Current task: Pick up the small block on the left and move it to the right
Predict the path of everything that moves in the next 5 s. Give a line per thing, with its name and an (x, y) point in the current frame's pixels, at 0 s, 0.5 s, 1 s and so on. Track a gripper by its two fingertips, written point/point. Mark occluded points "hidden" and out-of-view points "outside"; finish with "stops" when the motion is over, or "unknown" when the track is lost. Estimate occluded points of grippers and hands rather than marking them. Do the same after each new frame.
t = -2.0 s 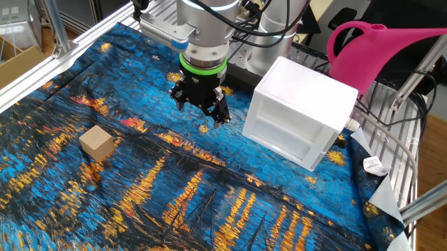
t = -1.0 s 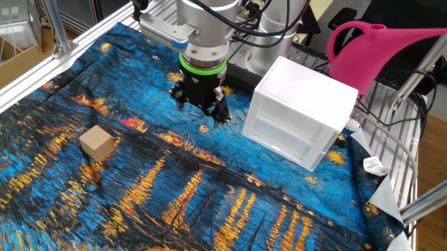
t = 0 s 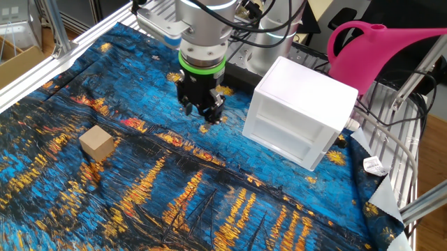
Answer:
gripper: (207, 126)/(191, 114) (200, 123)/(198, 121) (190, 121)/(190, 121) (172, 121)/(172, 121) (150, 122)/(150, 122) (129, 122)/(129, 122) stops

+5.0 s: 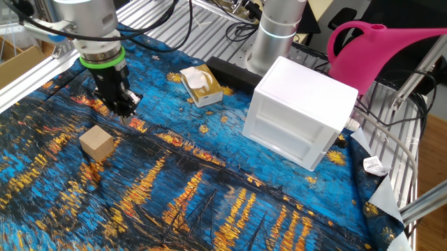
gripper: (127, 124)/(127, 124) (128, 123)/(128, 123) (127, 123)/(127, 123) (126, 124)/(126, 124) (127, 123)/(127, 123) (127, 123)/(127, 123) (127, 123)/(127, 123) (125, 123)/(125, 123) (111, 125)/(111, 125) (98, 128)/(98, 128) (92, 129)/(92, 129)

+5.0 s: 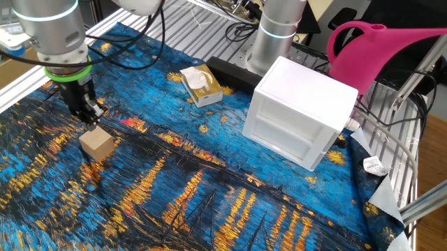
gripper: (92, 129)/(92, 129) (92, 130)/(92, 130) (96, 130)/(92, 128) (99, 135)/(87, 127) (101, 137)/(86, 127) (102, 137)/(86, 127) (100, 140)/(80, 127) (101, 144)/(81, 130) (104, 145)/(79, 128) (104, 149)/(81, 133) (105, 150)/(82, 135)

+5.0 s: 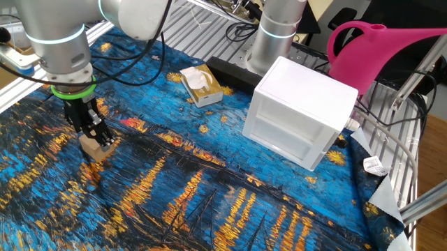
small wooden block: (96, 144) (96, 144) (96, 144) (96, 144) (97, 144) (98, 144) (98, 144) (97, 144) (96, 143) (96, 139) (96, 132)
gripper: (106, 151)/(81, 134) (107, 154)/(82, 137) (107, 156)/(83, 139) (108, 158)/(83, 140) (107, 157)/(86, 143) (104, 157)/(89, 146) (104, 156)/(89, 147) (103, 156)/(89, 147) (103, 154)/(88, 144) (102, 149)/(87, 140) (102, 143)/(88, 133)

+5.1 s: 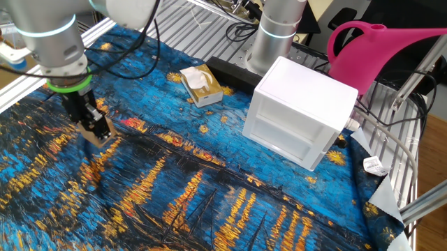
small wooden block: (96, 130) (105, 128) (119, 125) (133, 122) (146, 121) (153, 123) (153, 126) stops
gripper: (102, 143)/(88, 133) (110, 139)/(95, 129) (124, 137)/(109, 126) (139, 133)/(125, 121) (152, 132)/(138, 120) (158, 134)/(144, 121) (157, 137)/(143, 124) stops

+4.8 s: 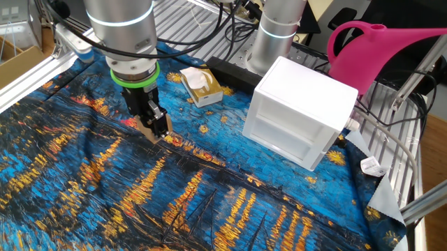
small wooden block: (154, 126) (153, 126) (152, 126) (152, 126) (153, 126) (164, 128) (175, 133) (190, 141) (205, 149) (205, 158) (198, 169)
gripper: (158, 138)/(143, 124) (158, 138)/(142, 125) (159, 136)/(141, 126) (160, 135)/(141, 126) (160, 136)/(141, 127) (168, 138)/(148, 128) (183, 144)/(165, 132) (202, 151)/(184, 137) (215, 158)/(199, 143) (211, 170)/(195, 154) (202, 183)/(186, 166)

